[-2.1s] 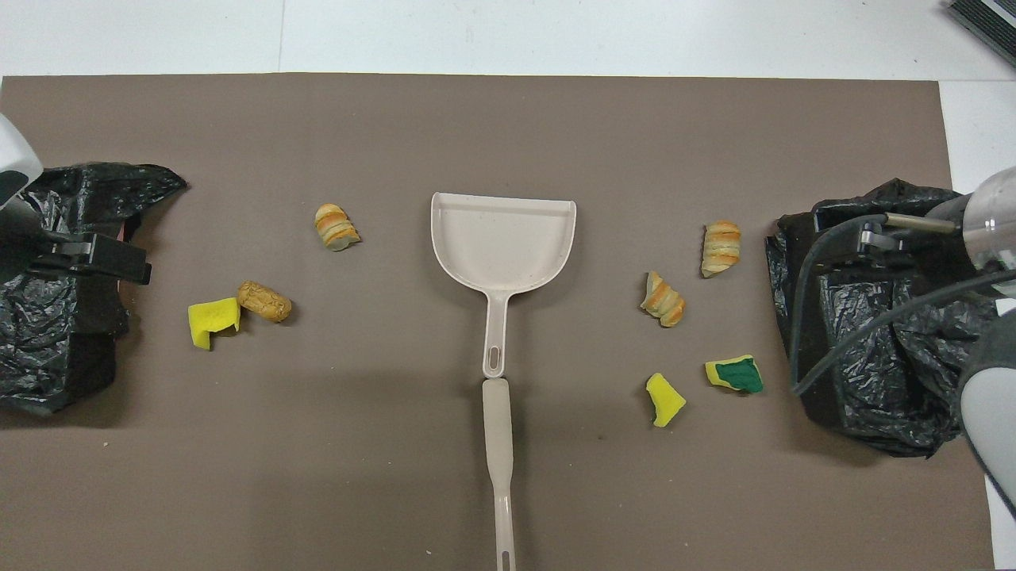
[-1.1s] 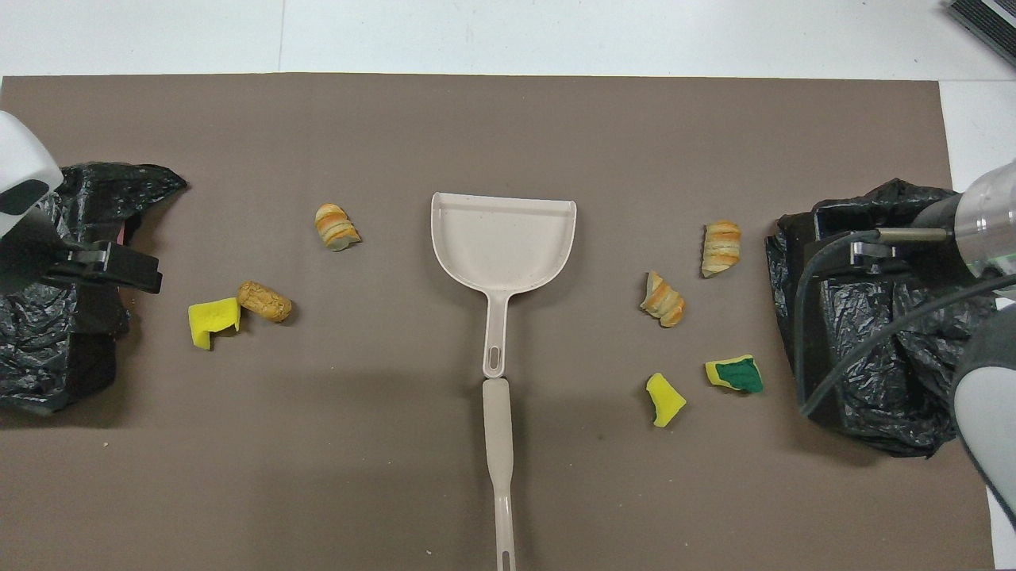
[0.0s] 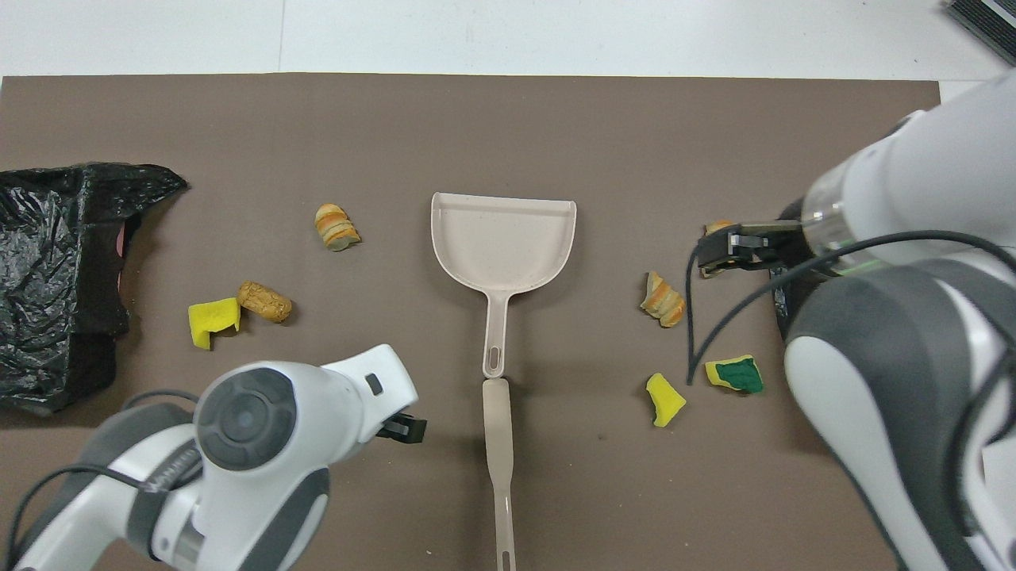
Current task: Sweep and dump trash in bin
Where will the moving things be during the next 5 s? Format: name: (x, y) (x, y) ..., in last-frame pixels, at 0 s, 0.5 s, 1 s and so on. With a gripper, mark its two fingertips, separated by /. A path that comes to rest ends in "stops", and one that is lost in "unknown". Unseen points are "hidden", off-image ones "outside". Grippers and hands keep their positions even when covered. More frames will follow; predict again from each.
beige dustpan: (502, 260) (502, 260) (502, 260) (502, 260) (502, 260) (503, 254) (508, 210) (511, 223) (519, 247) (517, 270) (510, 295)
beige hand brush: (500, 469) (500, 469) (500, 469) hidden hidden hidden (500, 469) (494, 466) (461, 446) (407, 406) (277, 339)
robot's left gripper: (399, 417)/(337, 400) (499, 487)/(438, 474) (538, 525)/(479, 514) (532, 502)/(482, 496) (509, 492)/(493, 491) (509, 489)/(485, 487) (506, 484)/(481, 483) (500, 485)/(483, 484) (459, 450)/(442, 452) (365, 379)/(347, 385) (244, 337)/(226, 345)
robot's right gripper: (789, 266)/(709, 264) (614, 291)/(546, 285) (537, 326)/(473, 323) (521, 341)/(467, 340) (510, 350)/(486, 350) (512, 337)/(491, 337) (565, 294)/(546, 303) (605, 268)/(594, 285) (624, 266)/(620, 286) (616, 274)/(618, 295) (616, 272)/(617, 293)

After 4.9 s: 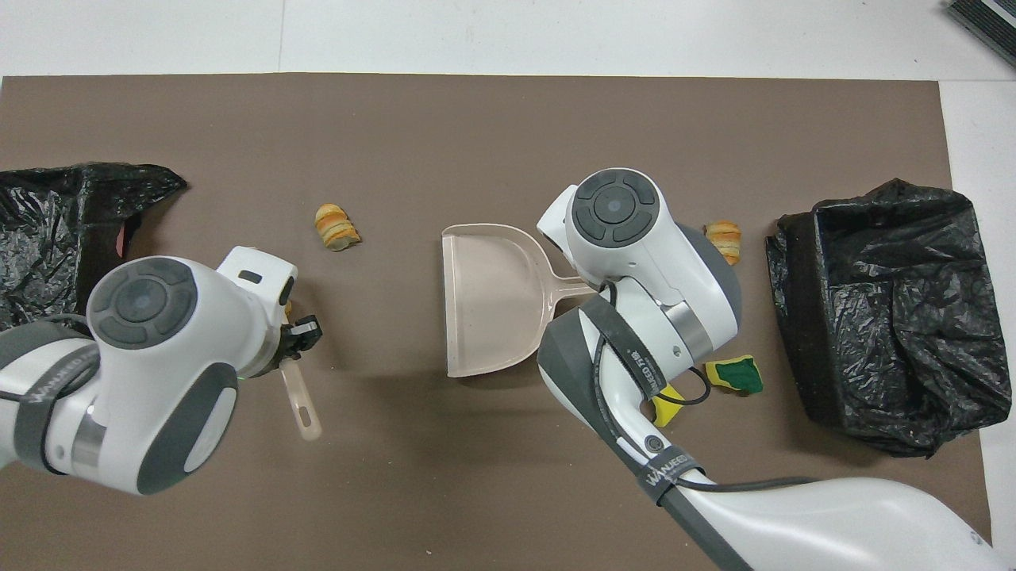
beige dustpan: (510, 297) (513, 286) (502, 274) (499, 272) (497, 271) (498, 271) (498, 271) (498, 271) (498, 271) (498, 271) (522, 267)
beige hand brush: (286, 341) (207, 322) (182, 341) (264, 336) (363, 323) (409, 311) (325, 269) (285, 257) (323, 275) (420, 319) (411, 331)
small striped croissant: (336, 227) (336, 227) (336, 227) (337, 225) (339, 221) (341, 219) (341, 219) (341, 219) (382, 226) (500, 246) (522, 242)
notched yellow sponge piece: hidden (213, 320) (230, 312) (294, 286) (396, 265) (487, 269) (495, 266) (495, 266) (500, 271) (513, 284) (536, 280)
brown oblong bread roll: (264, 301) (264, 301) (274, 297) (326, 289) (416, 295) (484, 316) (484, 319) (484, 319) (484, 319) (483, 320) (507, 316)
robot's left gripper: (258, 340)/(240, 348) (158, 347)/(139, 352) (206, 360)/(188, 362) (309, 345)/(292, 348) (385, 333)/(369, 334) (430, 325)/(413, 326) (315, 281)/(298, 282) (289, 277)/(273, 276) (361, 306)/(346, 301) (411, 335)/(396, 329) (372, 335)/(356, 332)
robot's right gripper: (616, 272)/(617, 293) (604, 263)/(604, 283) (598, 265)/(598, 284) (595, 263)/(594, 283) (595, 263)/(595, 283) (598, 262)/(597, 282) (598, 262)/(597, 282) (598, 262)/(597, 282) (598, 262)/(597, 282) (599, 262)/(599, 281) (626, 243)/(626, 263)

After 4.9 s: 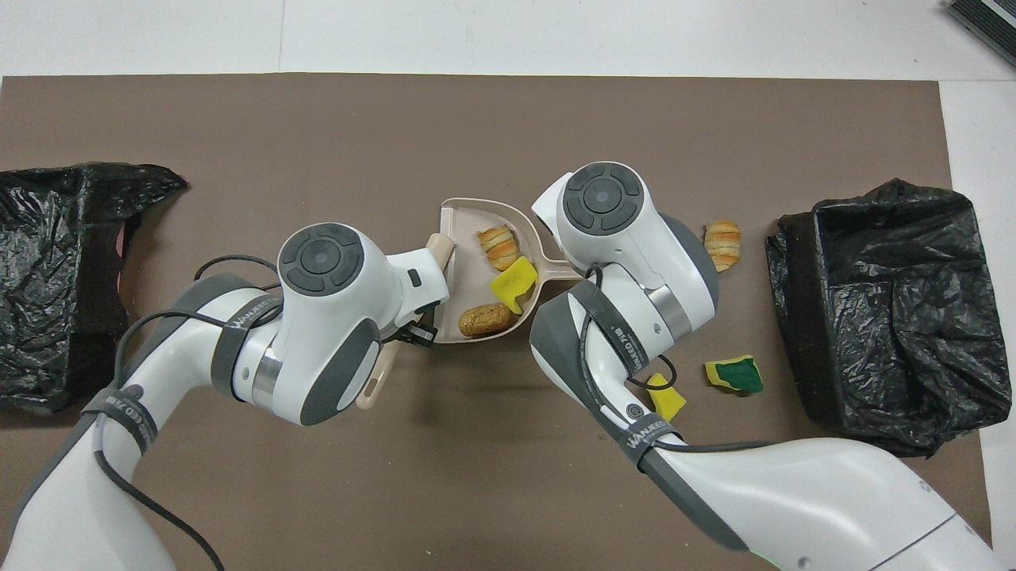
beige dustpan: (498, 271) (591, 254) (724, 263) (880, 310) (955, 327) (978, 331) (956, 326) (973, 324) (952, 304) (813, 191) (675, 110)
beige hand brush: (408, 316) (421, 375) (449, 434) stops
small striped croissant: (500, 246) (588, 229) (712, 235) (860, 277) (939, 292) (960, 297) (896, 298) (863, 310) (848, 316) hidden (848, 316)
notched yellow sponge piece: (513, 284) (606, 269) (739, 277) (892, 320) (977, 333) (995, 336) (937, 337) (917, 331) hidden hidden (908, 328)
brown oblong bread roll: (484, 319) (575, 309) (707, 325) (868, 371) (950, 384) (971, 386) (891, 382) (868, 377) (857, 374) hidden (857, 374)
robot's left gripper: (376, 329)/(360, 324) (404, 383)/(387, 384) (458, 447)/(441, 449) (462, 418)/(409, 425) (383, 339)/(321, 340) (270, 284)/(204, 280) (165, 270)/(85, 262) (96, 267)/(8, 265) (97, 270)/(8, 267) (98, 272)/(9, 268) (95, 279)/(6, 276)
robot's right gripper: (613, 251)/(613, 271) (694, 228)/(694, 249) (862, 254)/(863, 278) outside outside outside outside outside outside (949, 246)/(929, 270) (727, 213)/(702, 224)

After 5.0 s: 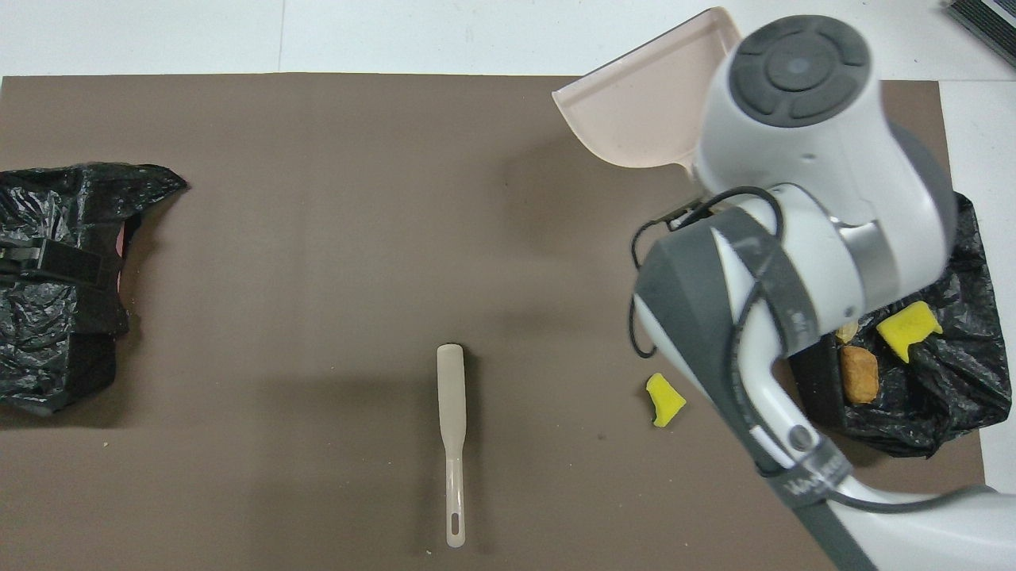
beige dustpan: (670, 108) (542, 138) (470, 172) (450, 201) (448, 205) (449, 207) (449, 208) (449, 208) (449, 208) (440, 200) (406, 173)
robot's left gripper: (95, 279)/(5, 276) (96, 281)/(6, 277) (109, 295)/(20, 291) (132, 305)/(46, 299) (159, 290)/(75, 281) (219, 256)/(141, 246) (341, 230)/(271, 226) (454, 244)/(393, 247) (482, 264)/(428, 268) (455, 260)/(436, 262) (391, 234)/(370, 231)
robot's right gripper: (719, 213)/(694, 223) (555, 236)/(532, 238) (466, 273)/(445, 274) (459, 287)/(439, 287) (470, 284)/(431, 286) (488, 294)/(423, 296) (504, 402)/(432, 406) (485, 471)/(418, 476) (488, 500)/(426, 503) (474, 502)/(445, 504) (465, 514)/(447, 513)

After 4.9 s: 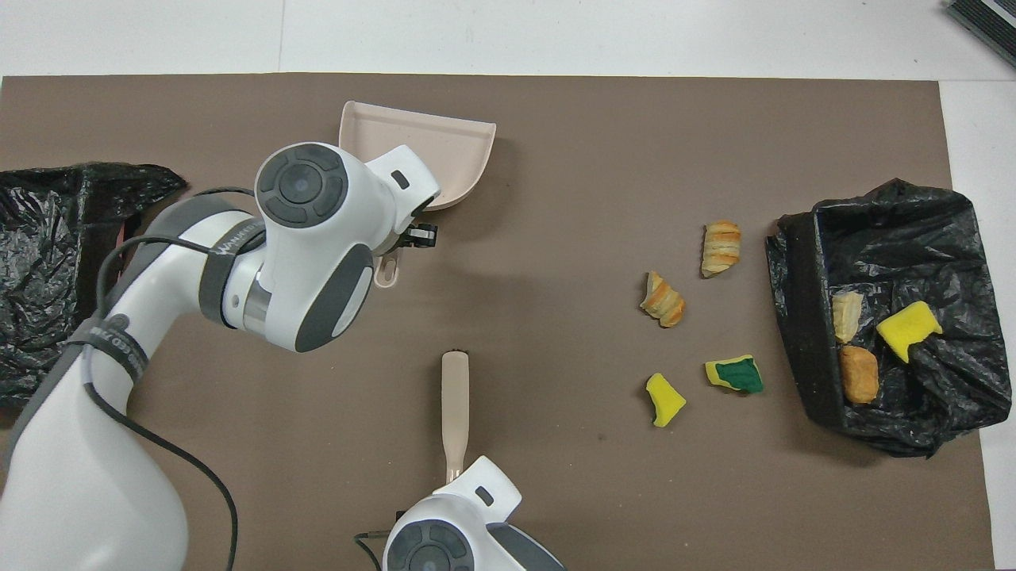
beige dustpan: (410, 173) (378, 170) (381, 189) (370, 239) (378, 282) (399, 314) (418, 327) (421, 330) (423, 330) (430, 336) (433, 343)
beige hand brush: (454, 446) (482, 439) (644, 428) (734, 427) (757, 440) (751, 438) (704, 409) (641, 391) (553, 400) (533, 415) (563, 428)
small striped croissant: (662, 298) (662, 298) (662, 298) (662, 298) (662, 298) (662, 298) (658, 293) (649, 283) stops
small yellow sponge wedge: (664, 400) (664, 400) (664, 400) (664, 400) (664, 400) (664, 400) (655, 395) hidden (583, 424) hidden hidden
green and yellow sponge piece: (735, 374) (735, 374) (735, 374) (735, 374) (735, 374) (724, 368) (680, 346) (612, 328) (517, 353) (473, 382) (476, 389)
robot's left gripper: (400, 236)/(380, 233) (319, 224)/(301, 212) (299, 221)/(291, 201) (283, 256)/(280, 236) (299, 319)/(297, 299) (330, 338)/(328, 318) (339, 346)/(338, 326) (340, 348)/(337, 328) (345, 350)/(343, 330) (352, 350)/(351, 330) (351, 350)/(353, 330)
robot's right gripper: (464, 513)/(446, 513) (541, 507)/(522, 503) (638, 501)/(619, 495) (729, 496)/(710, 489) (762, 518)/(742, 511) (747, 506)/(728, 500) (689, 463)/(672, 458) (621, 454)/(603, 454) (559, 479)/(541, 482) (544, 476)/(525, 479) (586, 524)/(567, 518)

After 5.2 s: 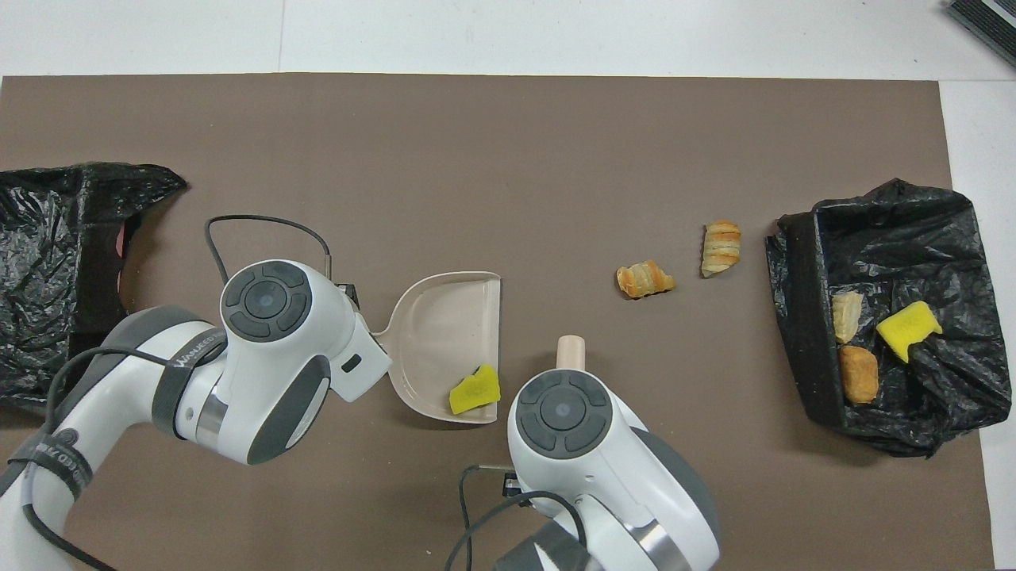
beige dustpan: (433, 344) (451, 363) (452, 366) (448, 361) (438, 348) (437, 330) (438, 325) (438, 325) stops
beige hand brush: (568, 431) (616, 476) (572, 441) (566, 393) (600, 315) (725, 269) (767, 279) (730, 287) (593, 323) (518, 365) (522, 360)
small striped croissant: (645, 279) (645, 279) (645, 279) (645, 279) (645, 279) (645, 279) (645, 279) (645, 279) (529, 308) (455, 340) (459, 332)
small striped croissant: (721, 247) (721, 247) (721, 247) (721, 247) (721, 247) hidden (721, 247) (691, 246) (556, 283) (482, 324) (489, 317)
small yellow sponge wedge: hidden (583, 424) (550, 403) (507, 371) (455, 326) (448, 310) (448, 305) (448, 305) (448, 305) (423, 300) (422, 292)
green and yellow sponge piece: (475, 390) (489, 411) (491, 412) (480, 405) (464, 386) (465, 365) (470, 359) (470, 358) (470, 358) (451, 369) (452, 360)
robot's left gripper: (354, 352)/(356, 332) (369, 360)/(372, 340) (370, 367)/(372, 347) (369, 371)/(370, 351) (358, 364)/(357, 344) (358, 358)/(354, 338) (364, 360)/(358, 341) (365, 361)/(358, 343) (365, 364)/(358, 346) (370, 363)/(363, 345) (365, 351)/(359, 333)
robot's right gripper: (599, 543)/(581, 535) (600, 548)/(583, 540) (539, 488)/(523, 483) (495, 440)/(477, 435) (603, 380)/(585, 379) (730, 326)/(711, 325) (774, 334)/(756, 334) (746, 339)/(729, 341) (613, 377)/(597, 380) (544, 425)/(527, 430) (544, 429)/(527, 433)

